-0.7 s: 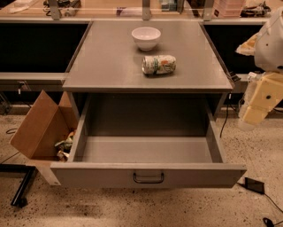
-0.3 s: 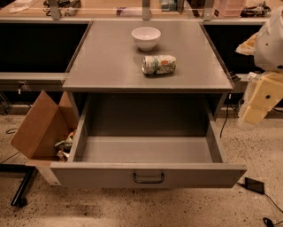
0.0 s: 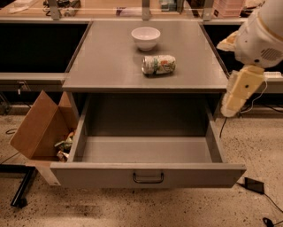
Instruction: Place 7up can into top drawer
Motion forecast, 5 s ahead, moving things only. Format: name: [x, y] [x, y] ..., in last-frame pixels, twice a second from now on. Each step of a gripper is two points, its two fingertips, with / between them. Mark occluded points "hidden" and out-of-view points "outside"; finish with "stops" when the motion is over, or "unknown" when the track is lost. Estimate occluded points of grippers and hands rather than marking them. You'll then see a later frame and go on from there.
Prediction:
white and green 7up can: [159, 65] [159, 65] [159, 65] [159, 65] [159, 65] [159, 65] [157, 66] [157, 69] [164, 73] [169, 79] [169, 82]
robot gripper with yellow fingers: [227, 114]/[218, 47] [208, 104]/[199, 48] [193, 96]/[186, 47] [179, 88]/[175, 44] [166, 81]/[164, 41] [159, 82]/[158, 48] [154, 80]/[155, 56] [155, 80]/[155, 62] [162, 85]/[162, 65] [167, 92]/[165, 71] [167, 95]/[166, 74]

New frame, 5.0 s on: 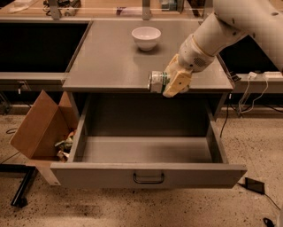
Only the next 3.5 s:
white and green 7up can: [169, 82] [168, 94] [167, 107] [166, 120] [164, 133] [162, 135] [160, 134] [159, 133]
robot gripper with yellow fingers: [167, 95]/[166, 74] [166, 107]/[165, 86] [165, 119]/[164, 99] [163, 131]/[163, 112] [161, 144]/[161, 125] [159, 145]/[159, 127] [159, 145]/[159, 123] [160, 146]/[159, 118]

